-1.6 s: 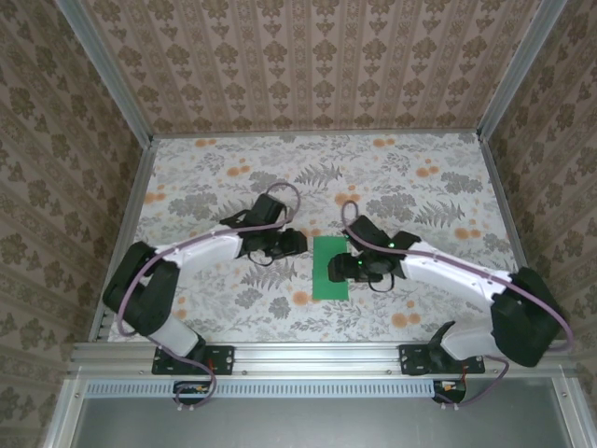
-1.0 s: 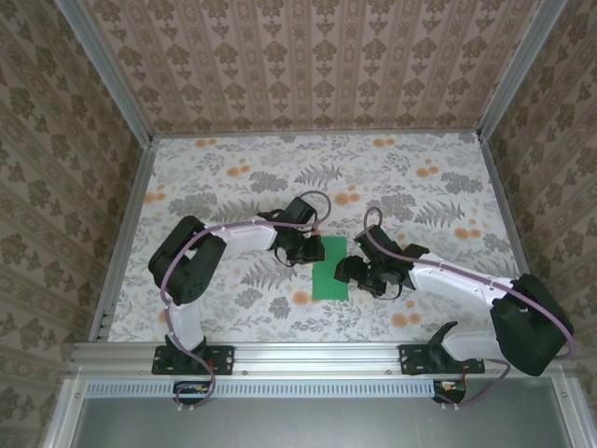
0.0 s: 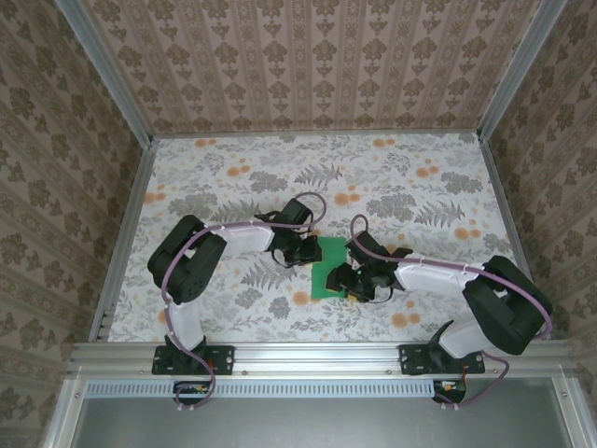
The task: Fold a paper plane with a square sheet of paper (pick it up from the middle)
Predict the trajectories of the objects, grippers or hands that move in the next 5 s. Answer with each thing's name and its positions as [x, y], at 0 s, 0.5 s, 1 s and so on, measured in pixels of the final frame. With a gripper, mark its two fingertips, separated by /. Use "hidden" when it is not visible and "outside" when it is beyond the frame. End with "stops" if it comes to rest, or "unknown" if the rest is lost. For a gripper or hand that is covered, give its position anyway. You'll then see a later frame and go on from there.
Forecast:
robot's left gripper: [316, 261]/[318, 260] [316, 261]/[318, 260] [316, 261]/[318, 260] [316, 261]/[319, 260] [313, 249]/[316, 248] [313, 252]/[316, 251] [313, 252]/[316, 252] [313, 252]/[316, 252] [313, 252]/[316, 252] [314, 252]/[316, 251] [302, 244]/[306, 242]
robot's right gripper: [329, 289]/[344, 295] [326, 279]/[339, 287] [334, 286]/[339, 288] [330, 282]/[331, 283] [324, 276]/[325, 277] [323, 275]/[324, 275] [322, 273]/[323, 274] [322, 273]/[323, 274] [323, 274]/[325, 275] [321, 274]/[324, 275] [314, 271]/[325, 274]

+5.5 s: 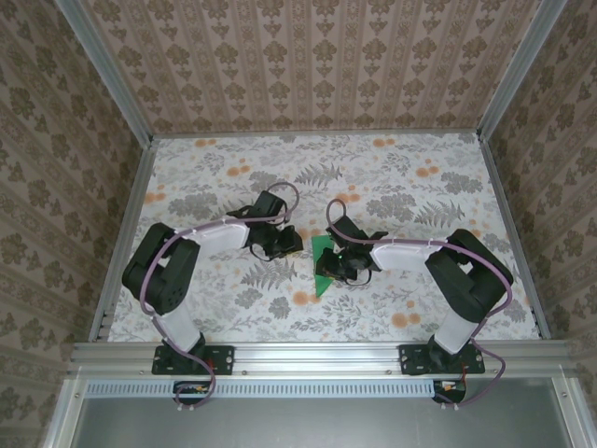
robot's left gripper: [297, 251]/[301, 249] [314, 266]/[315, 265] [315, 271]/[316, 271] stops
robot's right gripper: [319, 273]/[325, 275] [323, 275]/[324, 275] [324, 274]/[325, 275] [326, 280]/[327, 281] [320, 292]/[321, 293] [318, 294]/[320, 294] [319, 299]/[321, 300] [328, 280]/[329, 281] [328, 271]/[329, 272] [337, 269]/[338, 270] [343, 263]/[344, 263]

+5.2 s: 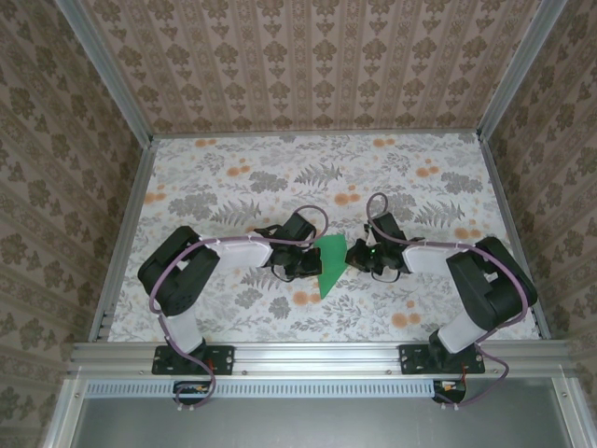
robot's left gripper: [317, 273]/[317, 272] [313, 269]/[313, 269] [309, 264]/[310, 264] [308, 263]/[312, 262] [311, 277]/[311, 277] [309, 280]/[310, 280] stops
robot's right gripper: [347, 261]/[348, 261] [348, 251]/[349, 252] [328, 268]/[328, 269] [327, 268]/[328, 268] [327, 268]/[327, 268] [320, 271]/[321, 271] [319, 275]/[319, 275] [319, 275]/[319, 275] [319, 275]/[319, 275] [319, 274]/[319, 274] [340, 262]/[340, 262]

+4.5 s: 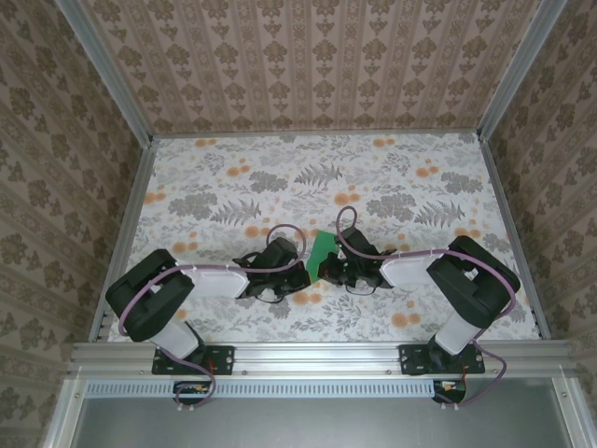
robot's left gripper: [307, 282]/[307, 282] [307, 282]/[308, 281] [304, 278]/[308, 276] [306, 266]/[309, 265] [302, 268]/[304, 268] [300, 269]/[304, 268] [299, 258]/[311, 260] [298, 264]/[313, 275] [311, 260]/[323, 273] [315, 265]/[320, 271] [315, 269]/[316, 269]
robot's right gripper: [319, 274]/[319, 274] [341, 261]/[341, 261] [343, 252]/[352, 257] [339, 263]/[349, 269] [334, 263]/[342, 268] [330, 261]/[333, 263] [334, 258]/[334, 258] [336, 256]/[336, 256] [333, 255]/[333, 255] [332, 251]/[334, 253] [331, 245]/[341, 253]

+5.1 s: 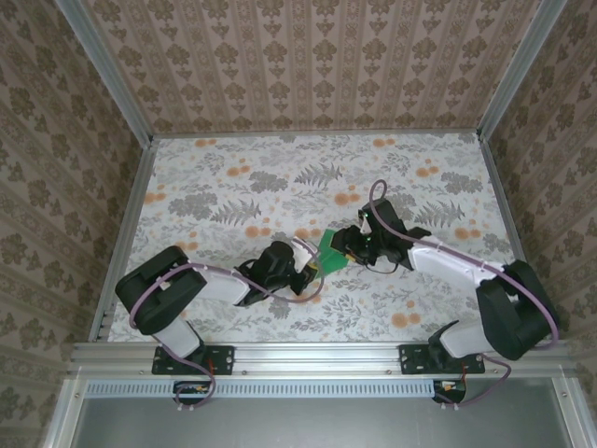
robot's left gripper: [315, 268]/[315, 269] [314, 266]/[315, 266] [313, 266]/[314, 266] [310, 266]/[315, 266] [299, 260]/[307, 259] [306, 264]/[311, 264] [313, 264]/[316, 264] [313, 267]/[314, 267] stops
robot's right gripper: [332, 246]/[342, 252] [330, 256]/[339, 261] [323, 252]/[332, 256] stops

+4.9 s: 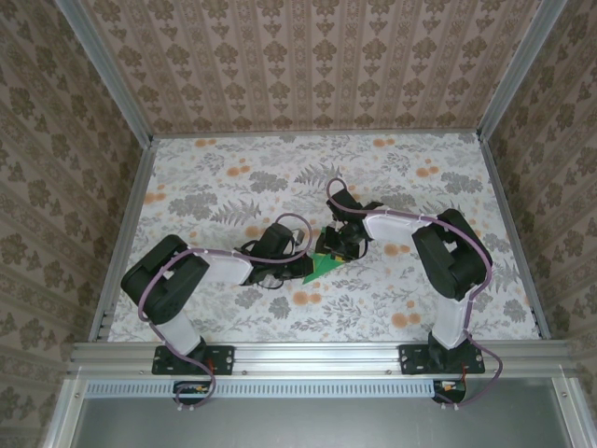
robot's left gripper: [311, 268]/[312, 268] [312, 266]/[313, 266] [314, 263]/[315, 263] [312, 264]/[313, 264] [313, 264]/[313, 264] [314, 264]/[314, 264] [314, 264]/[314, 264] [309, 255]/[311, 255] [316, 256]/[318, 256] stops

